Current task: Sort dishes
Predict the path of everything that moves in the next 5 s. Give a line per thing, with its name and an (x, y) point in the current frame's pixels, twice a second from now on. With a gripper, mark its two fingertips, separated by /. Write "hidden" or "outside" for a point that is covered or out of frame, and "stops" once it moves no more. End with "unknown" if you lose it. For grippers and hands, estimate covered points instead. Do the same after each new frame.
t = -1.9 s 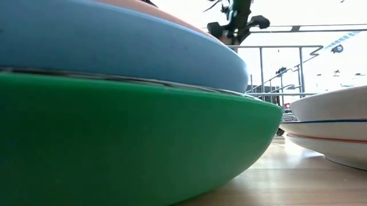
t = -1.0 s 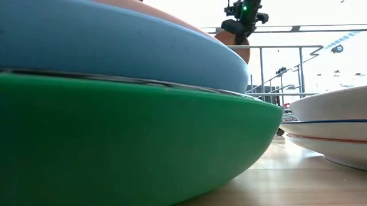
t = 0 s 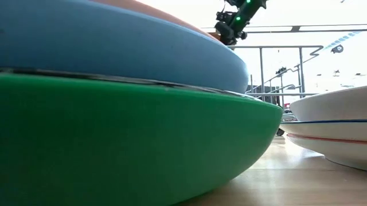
pink plate: (212, 50) (218, 52) (227, 49) (235, 50) (237, 51) (239, 55) (240, 57) (241, 62) (240, 65) (239, 68) (238, 71)
robot's left gripper: (139, 13)/(143, 8) (139, 20)/(144, 16) stops
robot's right gripper: (217, 51)/(218, 51) (229, 48)/(231, 48) (234, 47)/(237, 47) (248, 42)/(251, 42) (243, 51)/(246, 51) (246, 58)/(250, 58) (247, 59)/(251, 59) (249, 65)/(252, 64) (246, 67)/(249, 66) (245, 74)/(248, 73) (245, 71)/(247, 71)

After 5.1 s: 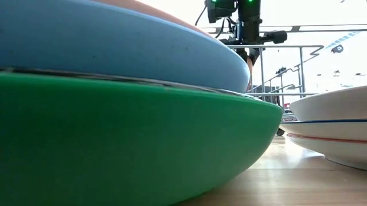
pink plate: (238, 72) (238, 70) (240, 57) (223, 51) (217, 53) hidden hidden hidden hidden hidden hidden
robot's right gripper: (244, 71)/(247, 71) (244, 68)/(247, 68) (248, 59)/(251, 59) (235, 44)/(237, 44) (223, 51)/(224, 50) (222, 60)/(223, 60) (224, 70)/(225, 70) (223, 80)/(223, 80) (223, 81)/(224, 80) (224, 79)/(226, 78) (226, 78)/(229, 76)

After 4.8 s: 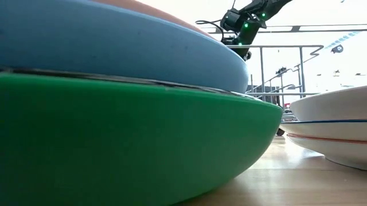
grey wire dish rack: (247, 85) (247, 85) (247, 85) (247, 85) (250, 84) (253, 82) stops
robot's left gripper: (138, 24)/(142, 21) (139, 24)/(143, 20) (153, 11)/(152, 0) (161, 11)/outside (159, 6)/outside outside outside outside stops
robot's right gripper: (224, 78)/(227, 77) (230, 69)/(234, 68) (222, 45)/(224, 47) (253, 24)/(253, 31) (300, 51)/(299, 59) (313, 35)/(309, 45) (331, 29)/(324, 41) outside outside outside outside

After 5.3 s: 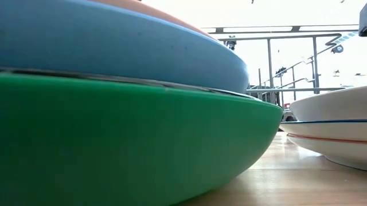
plain white plate: (341, 105) (347, 107) hidden hidden hidden (252, 3) (246, 20) (240, 36) (215, 45) hidden hidden
robot's left gripper: outside outside outside outside outside outside (151, 3)/(158, 4) (137, 6)/(147, 11) (124, 8)/(133, 16) (107, 7)/(116, 18) (97, 5)/(107, 17)
robot's right gripper: outside outside outside outside outside outside outside (260, 18)/(260, 18) (227, 31)/(227, 31) (205, 41)/(205, 41) (193, 40)/(193, 40)

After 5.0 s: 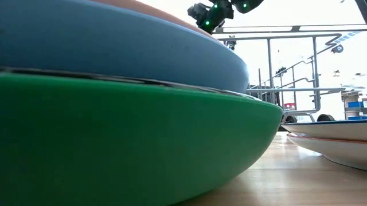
robot's left gripper: (97, 5)/(107, 17) (91, 5)/(101, 17) (88, 6)/(99, 19) (85, 6)/(95, 18) (79, 3)/(91, 15) (77, 3)/(89, 14) (76, 3)/(88, 15) stops
robot's right gripper: (193, 40)/(193, 40) (187, 44)/(187, 44) (185, 45)/(185, 45) (183, 45)/(183, 45) (183, 46)/(183, 46) (181, 44)/(181, 44) (179, 40)/(179, 40) (180, 41)/(180, 41) (185, 47)/(185, 47) (186, 49)/(186, 49) (188, 52)/(188, 52)

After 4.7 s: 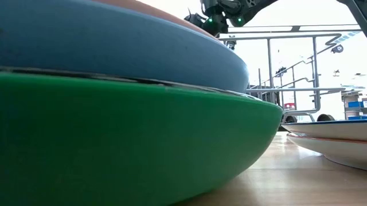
robot's right gripper: (187, 51)/(187, 51) (189, 54)/(189, 54) (186, 52)/(186, 52) (181, 49)/(181, 49) (188, 56)/(188, 56) (193, 61)/(193, 61) (193, 60)/(193, 60) (190, 66)/(190, 66) (187, 67)/(187, 67) (185, 67)/(188, 66) (183, 66)/(187, 65)

